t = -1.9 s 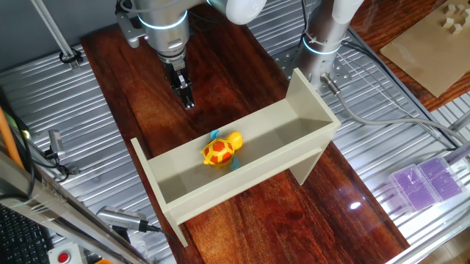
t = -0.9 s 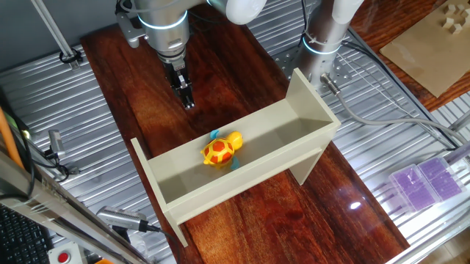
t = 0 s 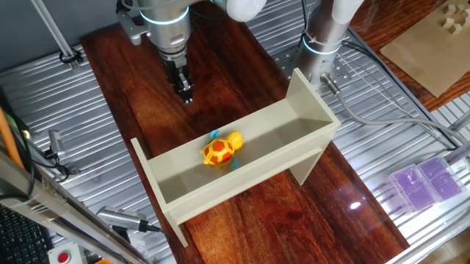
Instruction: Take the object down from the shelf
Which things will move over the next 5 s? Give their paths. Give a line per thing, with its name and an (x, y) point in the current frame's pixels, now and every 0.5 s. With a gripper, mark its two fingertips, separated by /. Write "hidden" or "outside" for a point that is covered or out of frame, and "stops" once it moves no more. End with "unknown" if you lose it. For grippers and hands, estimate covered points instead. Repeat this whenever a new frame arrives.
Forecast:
gripper: (185, 103)/(177, 90) (182, 98)/(180, 96) (181, 97)/(181, 97) (181, 96)/(181, 96) (183, 89)/(183, 89) (183, 89)/(183, 89) (182, 90)/(182, 90) (185, 85)/(185, 85) (193, 80)/(193, 80) (195, 82)/(195, 82) (205, 98)/(205, 98)

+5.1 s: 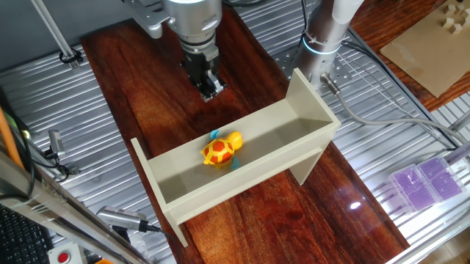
gripper: (206, 97)/(206, 97) (206, 97)/(206, 97) (218, 112)/(218, 112) (222, 117)/(221, 117) (230, 127)/(220, 118) (235, 132)/(219, 116) (238, 135)/(220, 116) (236, 139)/(220, 121) (235, 144)/(221, 127) (235, 146)/(221, 129) (235, 148)/(220, 132)

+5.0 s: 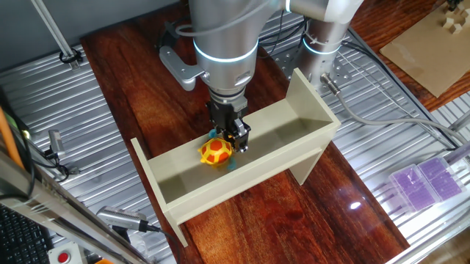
yellow toy turtle: (219, 150) (219, 150) (218, 149) (217, 149) (216, 142) (211, 129) (207, 121) (205, 117) (190, 100) (192, 101) (184, 97)
gripper: (235, 148)/(220, 132) (235, 148)/(221, 132) (234, 149)/(222, 134) (233, 147)/(223, 136) (233, 141)/(223, 130) (226, 124)/(215, 114) (224, 116)/(212, 107) (222, 115)/(211, 104) (206, 97)/(196, 88) (205, 96)/(194, 88) (189, 89)/(178, 81)

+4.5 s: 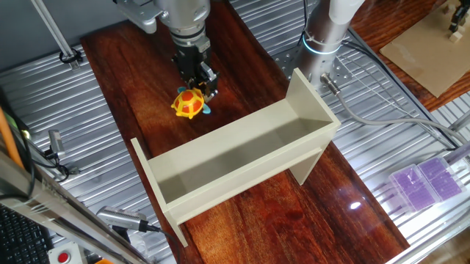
yellow toy turtle: (192, 101) (184, 97) (176, 93) (168, 95) (167, 96) (168, 102) (171, 106) (171, 106) (170, 106) (168, 114) (171, 119)
gripper: (205, 97)/(194, 89) (189, 89)/(179, 82) (189, 89)/(178, 81) (180, 92)/(171, 84) (181, 92)/(171, 84) (185, 90)/(176, 83) (182, 102)/(174, 95) (182, 102)/(173, 95) (180, 104)/(171, 98) (178, 112)/(169, 105) (182, 116)/(173, 110)

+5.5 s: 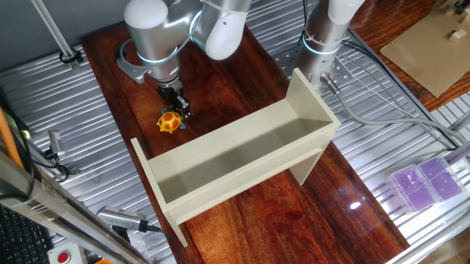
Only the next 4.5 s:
gripper: (182, 117)/(174, 110) (182, 117)/(174, 111) (182, 117)/(174, 111) (182, 118)/(174, 111) (182, 118)/(174, 111) (184, 118)/(172, 109) (183, 109)/(167, 98) (179, 105)/(171, 99) (173, 100)/(172, 100) (166, 96)/(166, 96)

